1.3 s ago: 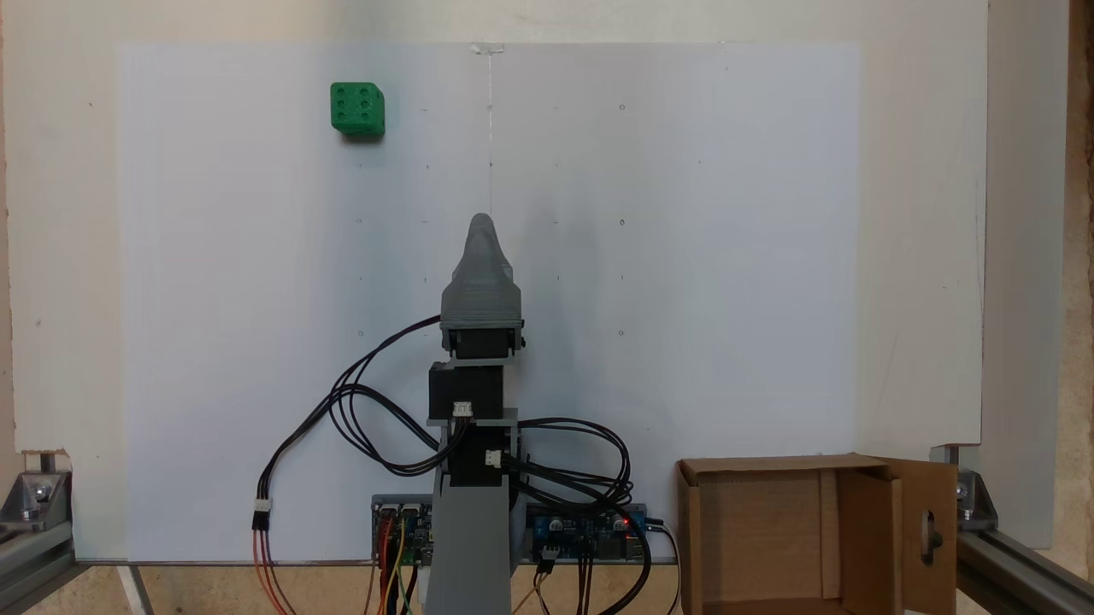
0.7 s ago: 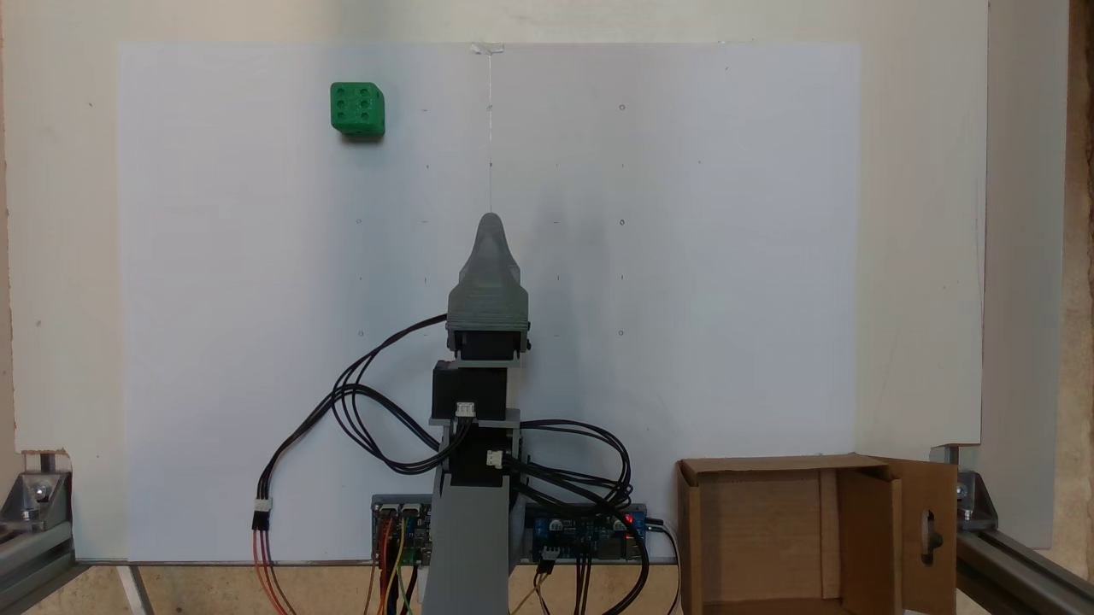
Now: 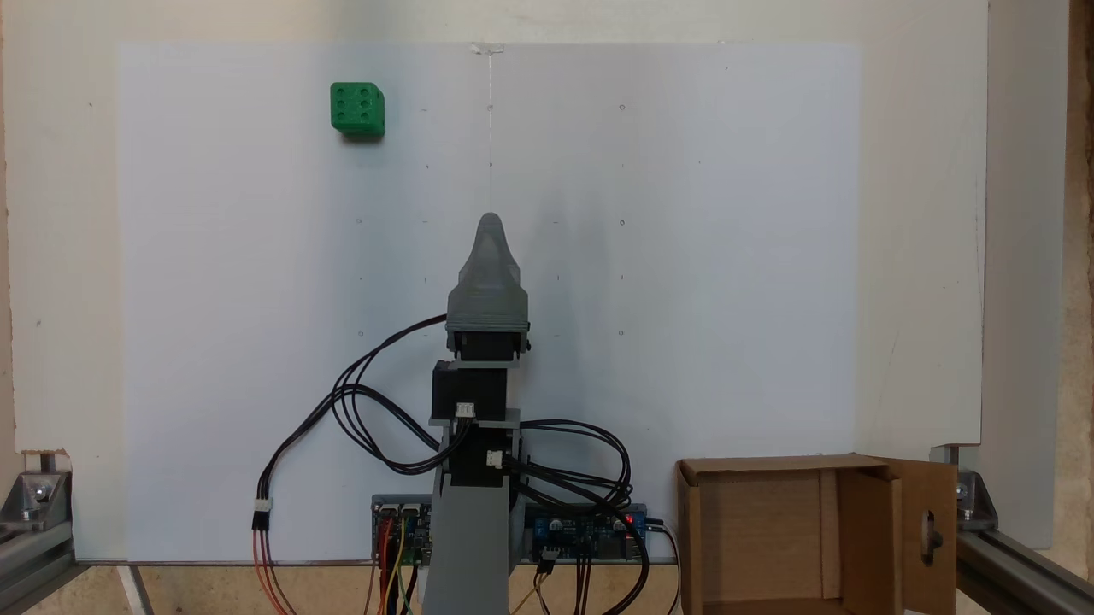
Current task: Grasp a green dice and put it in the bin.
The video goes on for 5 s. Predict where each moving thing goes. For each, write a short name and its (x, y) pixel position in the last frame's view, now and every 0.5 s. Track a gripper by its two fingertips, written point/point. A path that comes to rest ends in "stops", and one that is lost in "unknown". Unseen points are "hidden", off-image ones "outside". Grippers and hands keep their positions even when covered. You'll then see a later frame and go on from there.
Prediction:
gripper: (488, 244)/(488, 237) (488, 243)/(487, 236) (495, 146)/(492, 174) (474, 124)/(468, 192) (442, 159)/(430, 233) (374, 91)/(368, 173) (353, 71)/(346, 157) (349, 60)/(342, 140) (360, 68)/(350, 143) (357, 68)/(348, 144) (365, 50)/(354, 127)

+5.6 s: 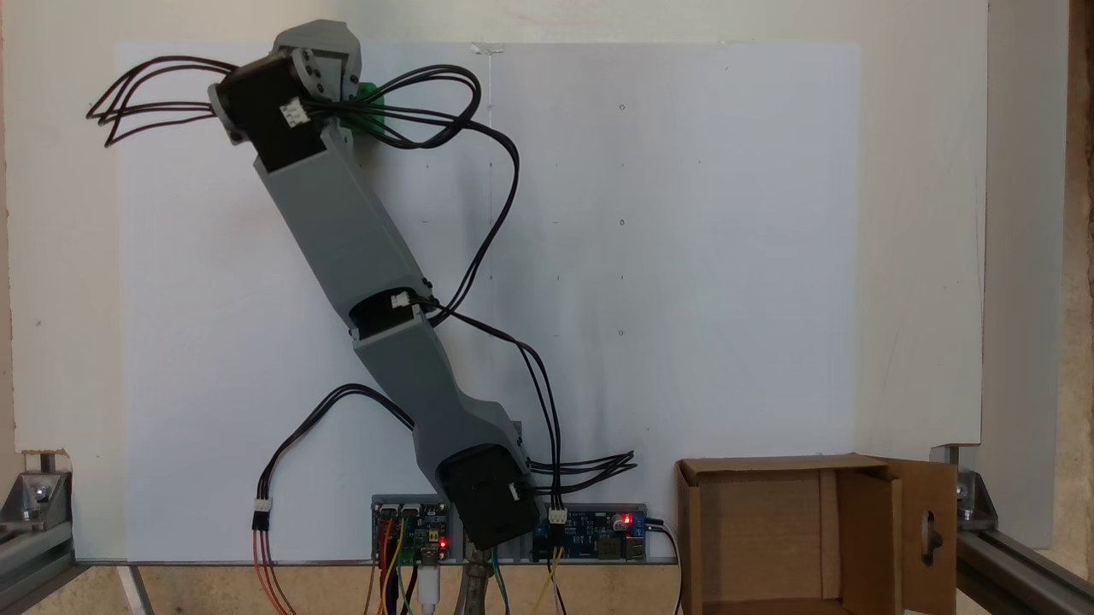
gripper: (344, 40)/(337, 117) (347, 45)/(340, 121) (355, 54)/(347, 126) (361, 61)/(352, 131) (367, 68)/(358, 136) (371, 74)/(362, 139) (370, 67)/(361, 131) (368, 79)/(362, 129) (368, 96)/(363, 129) (384, 97)/(378, 129) (422, 112)/(413, 146)

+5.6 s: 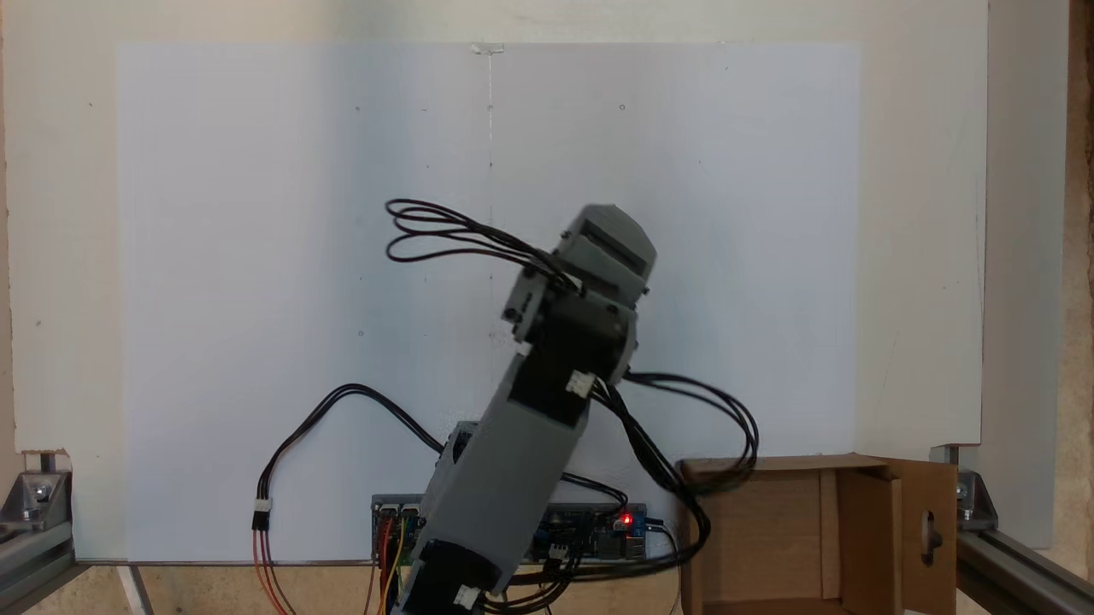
green dice: hidden (694, 415) (778, 509) (786, 559) (805, 557) (831, 550) hidden (771, 560) stops
gripper: (616, 222)/(591, 252) (731, 402)/(695, 418) (822, 505)/(781, 511) (820, 559)/(783, 561) (829, 560)/(790, 562) (856, 561)/(800, 564) (906, 452)/(840, 461) (674, 145)/(627, 208) (453, 120)/(456, 182) (483, 151)/(483, 189) (495, 190)/(498, 209)

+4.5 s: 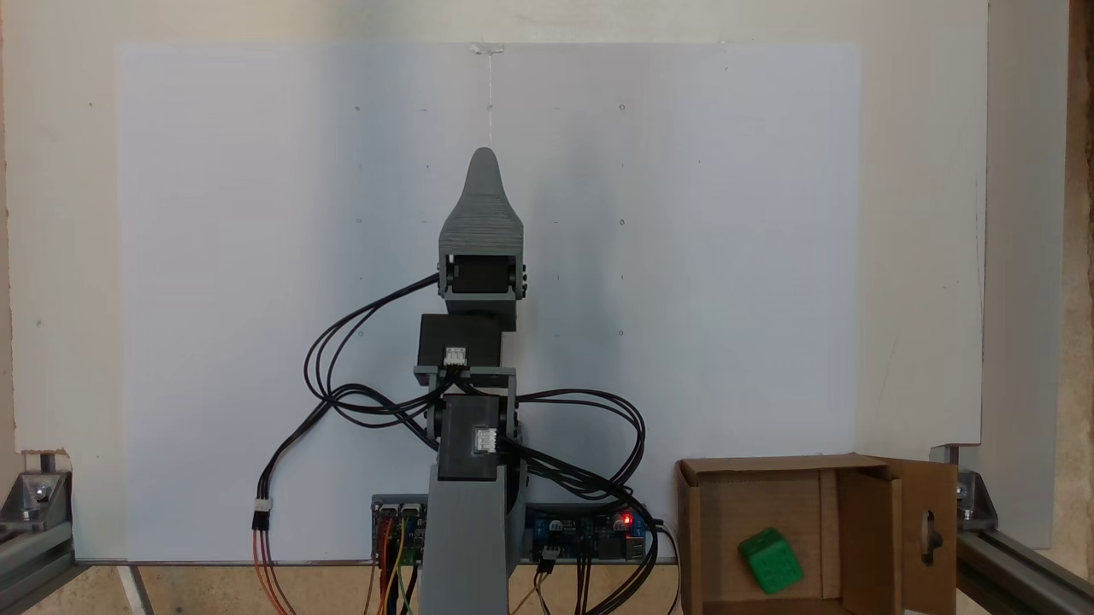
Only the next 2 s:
gripper: (483, 151)/(483, 189) (495, 190)/(498, 209) (488, 242)/(494, 229) (489, 256)/(495, 239) (485, 257)/(492, 239)

